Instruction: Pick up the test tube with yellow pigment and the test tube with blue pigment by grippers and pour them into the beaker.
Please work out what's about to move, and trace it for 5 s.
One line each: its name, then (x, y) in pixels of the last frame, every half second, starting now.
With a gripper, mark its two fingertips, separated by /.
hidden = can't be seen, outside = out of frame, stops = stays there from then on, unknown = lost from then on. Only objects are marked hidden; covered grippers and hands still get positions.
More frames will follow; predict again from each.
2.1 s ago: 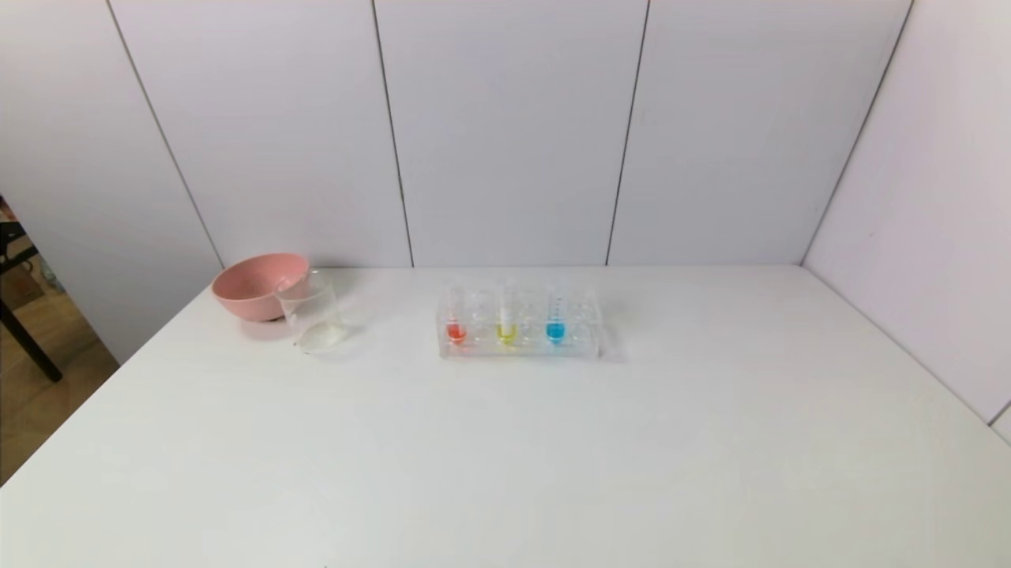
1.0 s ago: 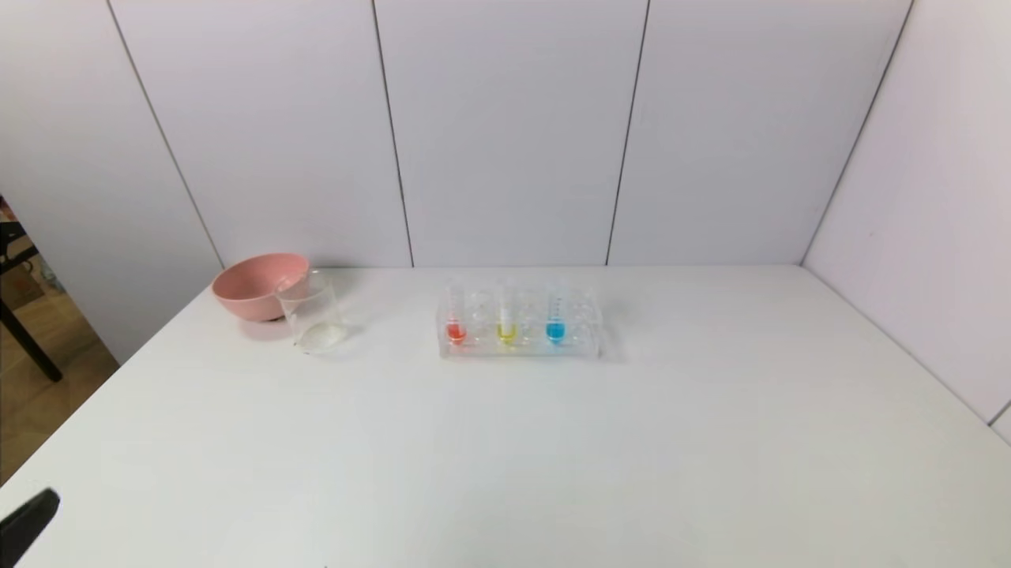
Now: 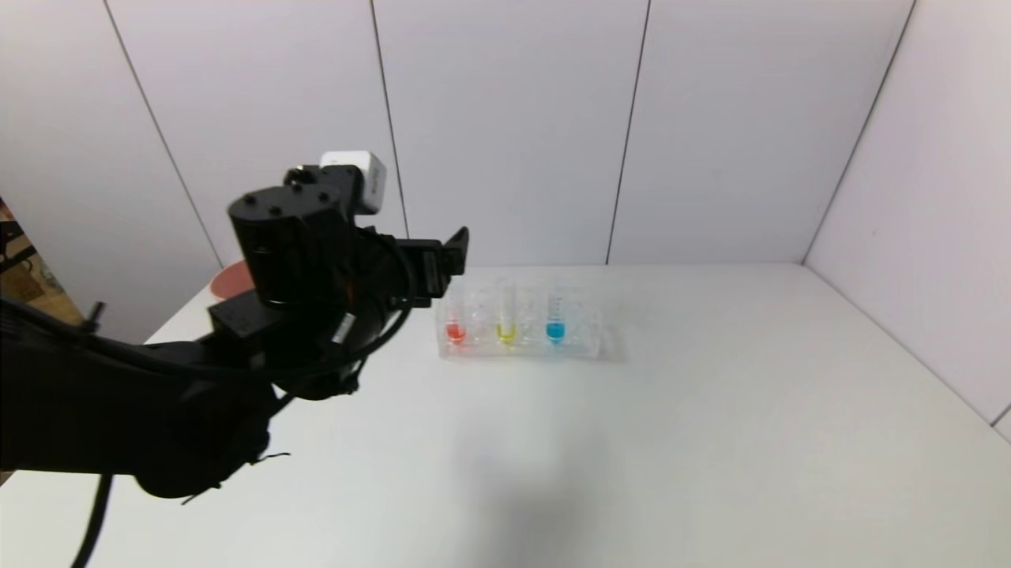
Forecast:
robot's left gripper: (361, 220)/(448, 218) (439, 277)/(518, 277) (455, 294)/(528, 294) (457, 289)/(528, 288) (457, 279)/(525, 277) (457, 274)/(523, 272) (451, 270)/(513, 267) (451, 275)/(509, 272) (471, 279)/(489, 279) stops

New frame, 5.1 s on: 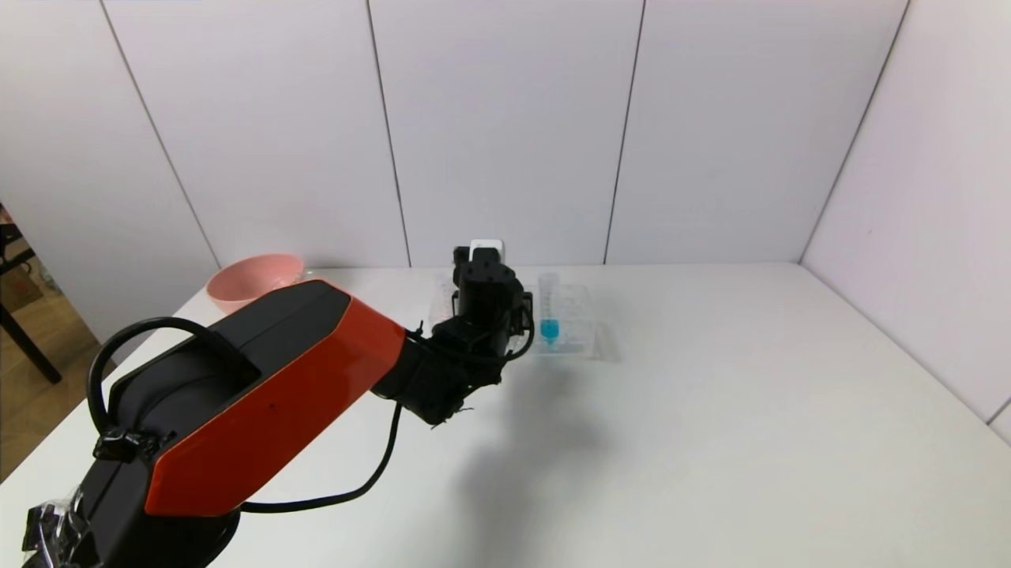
test tube with yellow pigment: hidden hidden hidden hidden (471, 211) (415, 212) (339, 213) (263, 215) (205, 217) (171, 232) (181, 240)
robot's left gripper: (471, 276)/(489, 275) (473, 268)/(491, 267) (465, 243)/(483, 242) (469, 215)/(490, 214) (461, 189)/(483, 188) (432, 170)/(454, 168) (349, 176)/(371, 174) (259, 184)/(282, 181) (193, 183)/(217, 181) (169, 197)/(191, 196) (182, 213)/(202, 213)

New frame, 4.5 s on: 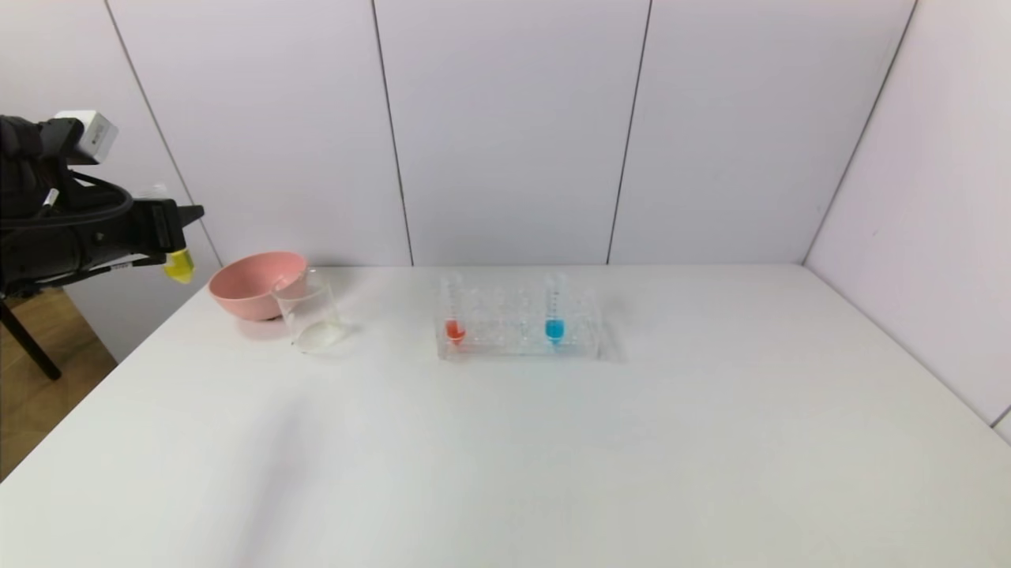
test tube with yellow pigment: (169, 234) (182, 241) (171, 238) (159, 235) (167, 241) (177, 248) (189, 254) (206, 261) stops
robot's left gripper: (169, 199)/(191, 198) (183, 211)/(203, 212) (190, 212)/(208, 217) (182, 205)/(196, 217) (200, 230)/(207, 246) (207, 232)/(212, 248) (219, 240)/(222, 257) (238, 244)/(239, 261) stops

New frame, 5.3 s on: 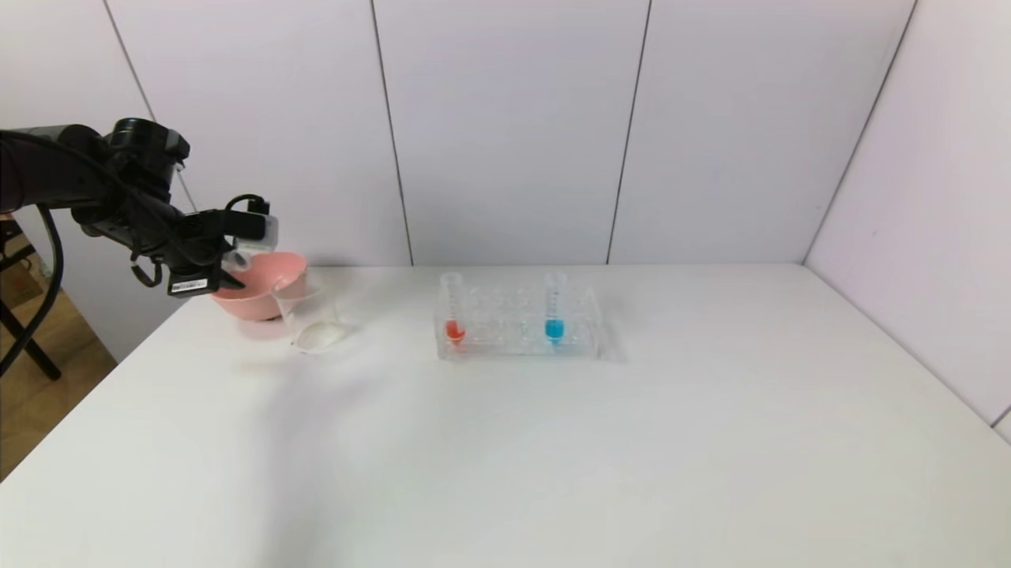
test tube with yellow pigment: (205, 270) (202, 275) (203, 275) (208, 275) (212, 278) (220, 281) (221, 280) (223, 279) (229, 281) stops

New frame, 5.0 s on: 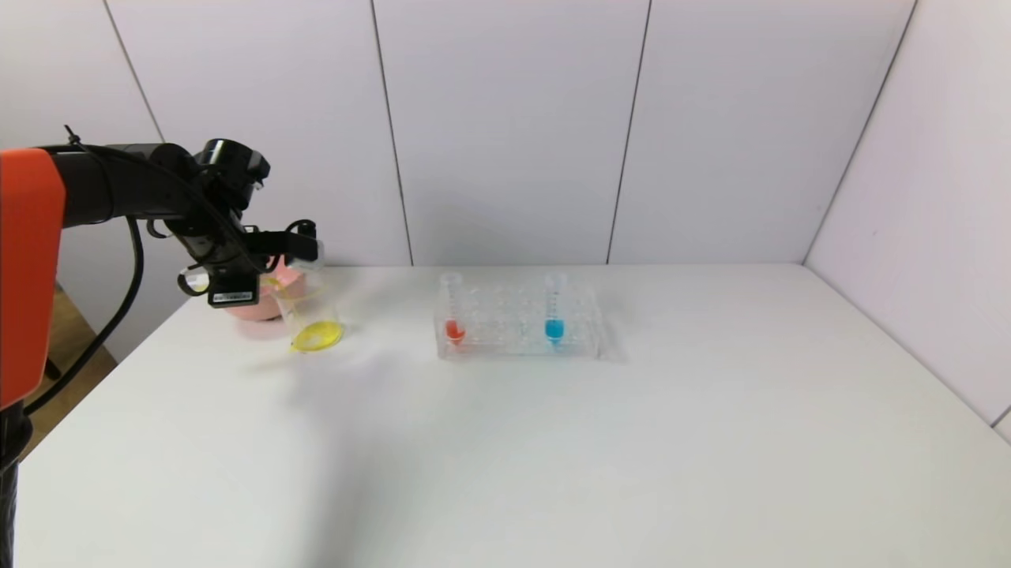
test tube with yellow pigment: (237, 282) (238, 281) (238, 281) (238, 281) (238, 281) (238, 281) (238, 280) (238, 279) (243, 267) (237, 224) (240, 228)
robot's left gripper: (251, 270)/(251, 287) (252, 268)/(252, 285) (250, 266)/(250, 284) (250, 266)/(250, 283) (250, 266)/(250, 283) (249, 265)/(249, 283) (248, 265)/(248, 282) (249, 265)/(249, 282) (266, 258)/(270, 274) (259, 211)/(272, 221) (247, 165)/(263, 167)

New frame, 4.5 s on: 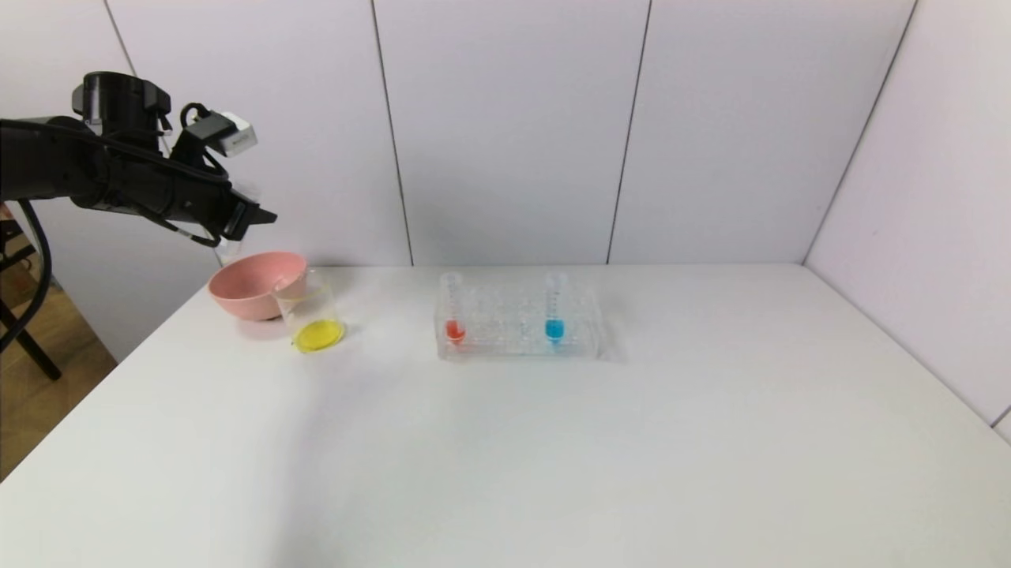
test tube with yellow pigment: (237, 221) (240, 228) (244, 235) (251, 248) (263, 266) (267, 279) (263, 284) (266, 284) (267, 284) hidden hidden
robot's left gripper: (257, 207)/(270, 217) (245, 162)/(262, 163) (243, 192)/(258, 191) (246, 216)/(261, 216) (229, 210)/(266, 209) (190, 173)/(253, 174) (105, 124)/(194, 125) (30, 150)/(138, 141) (125, 191)/(216, 176) (274, 250)/(356, 249) (375, 268)/(457, 275)

